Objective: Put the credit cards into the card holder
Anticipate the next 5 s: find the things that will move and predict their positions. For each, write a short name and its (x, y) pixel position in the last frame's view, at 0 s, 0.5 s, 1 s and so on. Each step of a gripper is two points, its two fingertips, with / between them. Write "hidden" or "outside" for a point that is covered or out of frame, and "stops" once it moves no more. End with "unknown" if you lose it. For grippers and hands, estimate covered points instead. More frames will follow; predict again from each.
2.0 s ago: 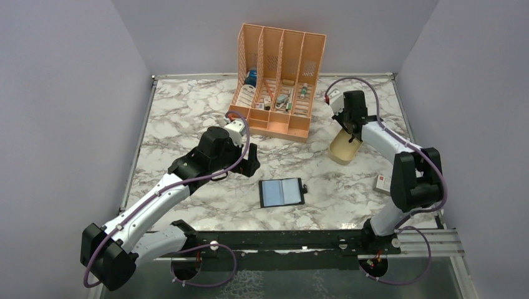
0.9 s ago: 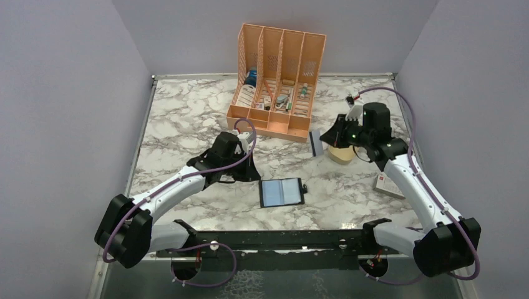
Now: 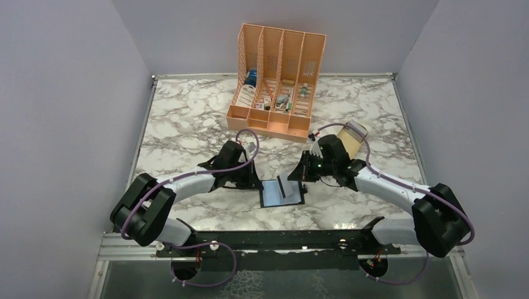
grey card with black stripe: (287, 185) (288, 188) (289, 190) (288, 190) (287, 191) (286, 192) (286, 193) (287, 194) (283, 197) stops
robot's right gripper: (288, 178)/(289, 178) (290, 182)/(291, 182) (292, 184)/(293, 184) (292, 184)/(292, 184) (291, 184)/(291, 184) (291, 187)/(291, 187) (289, 190)/(290, 190) (291, 189)/(291, 189) (288, 193)/(288, 193) (281, 187)/(289, 189) (279, 197)/(287, 198)

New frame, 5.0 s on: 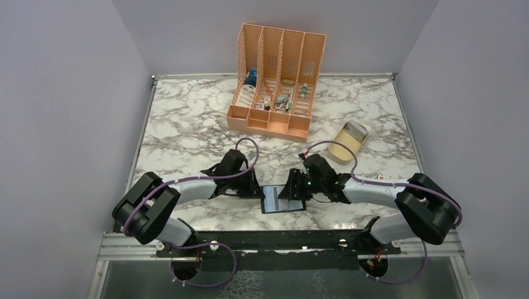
robot's left gripper: (265, 196)/(265, 196) (265, 194)/(265, 194) (264, 195)/(264, 195) (267, 190)/(271, 190) (274, 193)/(276, 193) (272, 191)/(273, 191) (265, 185)/(267, 185) (261, 190)/(263, 190) (262, 192)/(263, 192) (262, 184)/(266, 183) (252, 171)/(270, 172)
robot's right gripper: (279, 197)/(287, 198) (275, 200)/(280, 200) (284, 196)/(291, 197) (291, 192)/(300, 192) (297, 192)/(301, 191) (298, 189)/(302, 189) (283, 184)/(292, 183) (275, 193)/(283, 193) (273, 194)/(281, 194) (271, 179)/(280, 178) (313, 127)/(324, 126)

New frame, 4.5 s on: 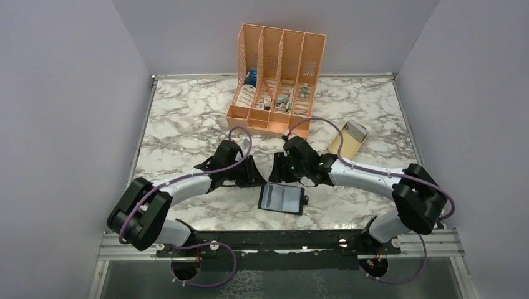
robot's left gripper: (262, 184)/(266, 182) (252, 171)/(270, 172) (246, 167)/(265, 173) (242, 164)/(261, 170) stops
robot's right gripper: (271, 178)/(280, 177) (313, 126)/(324, 125) (341, 121)/(352, 118) (352, 128)/(362, 123) (353, 127)/(362, 121) (354, 127)/(363, 121) stops

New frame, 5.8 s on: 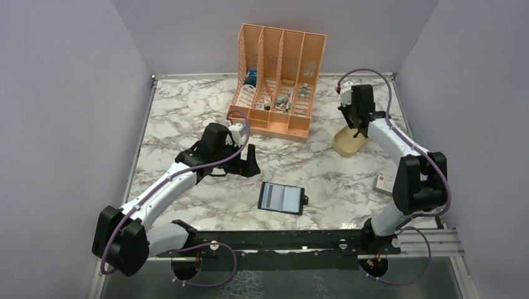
silver patterned card: hidden (329, 135) (309, 148) (287, 161) (279, 168) (277, 181) (274, 193) (275, 194) stops
robot's left gripper: (241, 166)/(259, 171) (252, 165)/(264, 166) (265, 162)/(271, 159) (272, 158)/(275, 156) (275, 157)/(275, 157) (272, 173)/(272, 173) (272, 184)/(272, 184) (274, 189)/(274, 189) (276, 188)/(276, 188) (274, 189)/(274, 189) (273, 191)/(273, 191)
robot's right gripper: (353, 119)/(354, 119) (337, 126)/(337, 126) (311, 153)/(311, 153) (289, 159)/(289, 160) (284, 162)/(286, 164) (292, 174)/(297, 176) (297, 188)/(302, 189) (300, 191)/(303, 191) (301, 191)/(303, 191) (292, 186)/(298, 186) (296, 194)/(302, 194)

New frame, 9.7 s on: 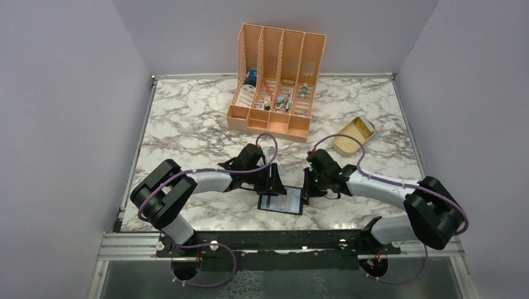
robot's left gripper: (279, 194)/(286, 193) (283, 196)/(289, 196) (279, 193)/(288, 193) (277, 194)/(286, 193) (279, 194)/(288, 193) (283, 196)/(292, 196) (280, 195)/(291, 194) (267, 180)/(277, 178) (252, 179)/(261, 175) (253, 184)/(261, 181) (255, 187)/(262, 183)
robot's right gripper: (301, 195)/(302, 195) (301, 195)/(302, 195) (301, 195)/(302, 195) (301, 195)/(302, 195) (299, 194)/(300, 194) (299, 194)/(300, 194) (298, 193)/(302, 193) (297, 189)/(301, 189) (277, 195)/(280, 195) stops

